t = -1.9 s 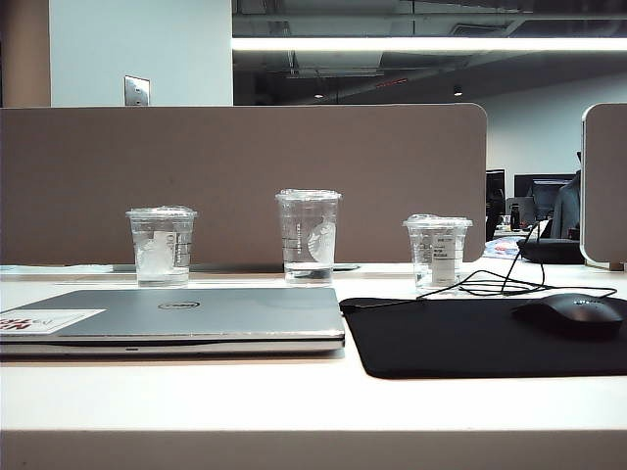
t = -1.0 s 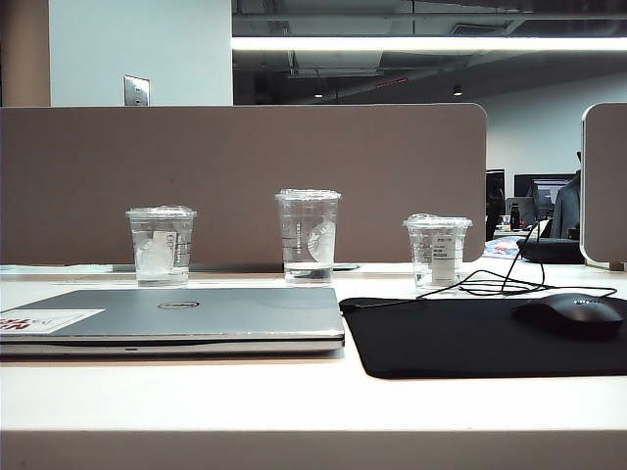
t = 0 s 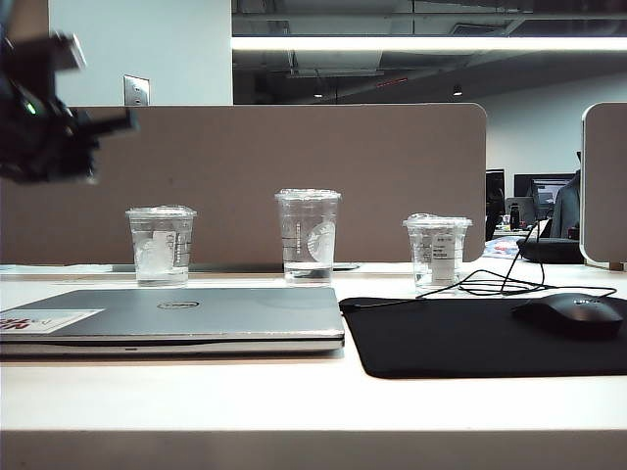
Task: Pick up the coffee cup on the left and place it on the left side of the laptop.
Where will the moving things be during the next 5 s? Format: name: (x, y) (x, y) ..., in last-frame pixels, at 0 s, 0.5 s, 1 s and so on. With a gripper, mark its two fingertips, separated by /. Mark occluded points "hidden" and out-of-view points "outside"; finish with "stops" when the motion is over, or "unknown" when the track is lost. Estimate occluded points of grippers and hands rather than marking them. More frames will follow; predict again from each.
clear plastic lidded coffee cup: (162, 245) (162, 245) (162, 245) (164, 245) (171, 244) (179, 244) (181, 244) (182, 244) (183, 244) (186, 237) (185, 203)
robot's left gripper: (96, 168)/(101, 167) (109, 226)/(177, 214) (126, 249)/(189, 236) (142, 257)/(201, 245) (147, 263)/(205, 253) (156, 253)/(211, 244) (158, 259)/(213, 250) (162, 259)/(216, 250) (170, 257)/(209, 253) (177, 257)/(201, 255) (179, 210)/(203, 208)

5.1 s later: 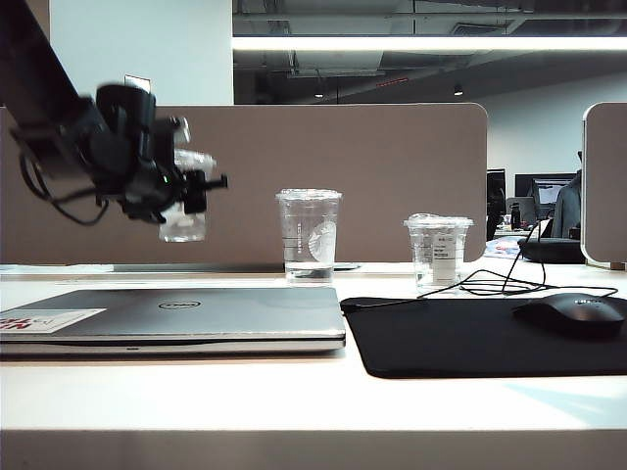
clear plastic lidded coffee cup: (184, 195) (113, 160) (28, 183) (3, 215) (1, 226) (2, 250) (3, 254) stops
robot's left gripper: (177, 204)/(201, 202) (117, 165)/(146, 164) (22, 199)/(56, 195) outside/(1, 230) outside/(8, 234) outside/(12, 268) outside/(31, 270) outside/(20, 255) outside outside outside

